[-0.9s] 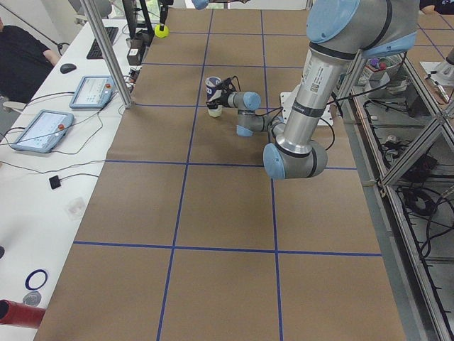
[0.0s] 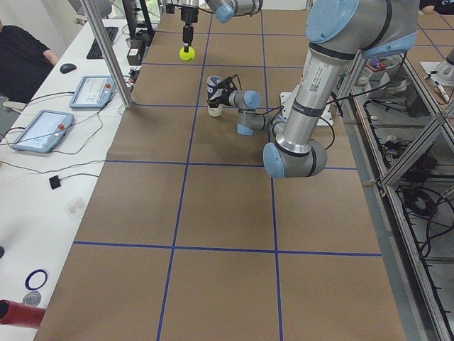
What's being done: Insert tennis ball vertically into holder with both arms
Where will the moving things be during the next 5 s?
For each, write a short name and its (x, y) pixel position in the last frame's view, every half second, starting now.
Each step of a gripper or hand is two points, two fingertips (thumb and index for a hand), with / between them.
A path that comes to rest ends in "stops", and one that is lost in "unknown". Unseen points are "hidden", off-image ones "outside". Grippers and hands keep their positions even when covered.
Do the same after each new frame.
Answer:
yellow tennis ball: (187, 53) (194, 60) (202, 66) (210, 72) (212, 74) hidden hidden hidden hidden hidden hidden
human hand on the left: outside outside outside (46, 52)/(47, 58) (40, 82)/(38, 89) outside outside outside outside outside outside
robot's left gripper: (208, 101)/(220, 93) (208, 102)/(220, 94) (208, 103)/(220, 94) (208, 103)/(220, 94) (208, 103)/(220, 95) (208, 103)/(220, 95) (209, 103)/(220, 95) (212, 107)/(224, 98) (222, 109)/(234, 100) (231, 111)/(244, 102) (200, 122)/(213, 111)
robot's right gripper: (185, 53)/(187, 51) (197, 65)/(198, 63) (204, 71)/(205, 68) (210, 74)/(212, 71) (212, 75)/(213, 70) (213, 72)/(214, 68) (213, 73)/(214, 68) (213, 73)/(214, 68) (211, 70)/(212, 66) (201, 52)/(204, 49) (199, 40)/(201, 36)

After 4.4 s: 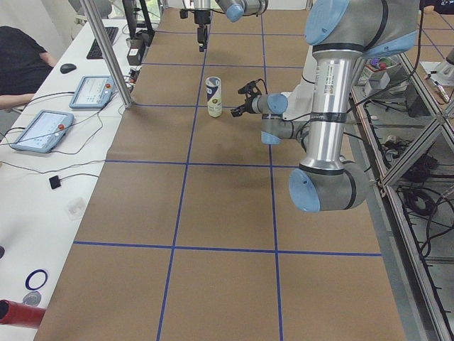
robot's left gripper: (231, 112)/(244, 102) (205, 120)/(218, 110) (177, 128)/(187, 115) (161, 145)/(170, 132) (143, 175)/(155, 159) (149, 205)/(158, 183) (159, 229)/(165, 206) (161, 242)/(167, 217) (180, 249)/(185, 223) (193, 253)/(197, 226) (196, 255)/(199, 228)
robot's right gripper: (202, 55)/(205, 52) (199, 41)/(201, 37) (204, 33)/(203, 28) (210, 26)/(207, 21) (215, 25)/(212, 19) (215, 19)/(213, 13) (215, 13)/(215, 8) (218, 10)/(218, 5) (223, 10)/(224, 5) (225, 8)/(227, 4) (229, 9)/(230, 4)

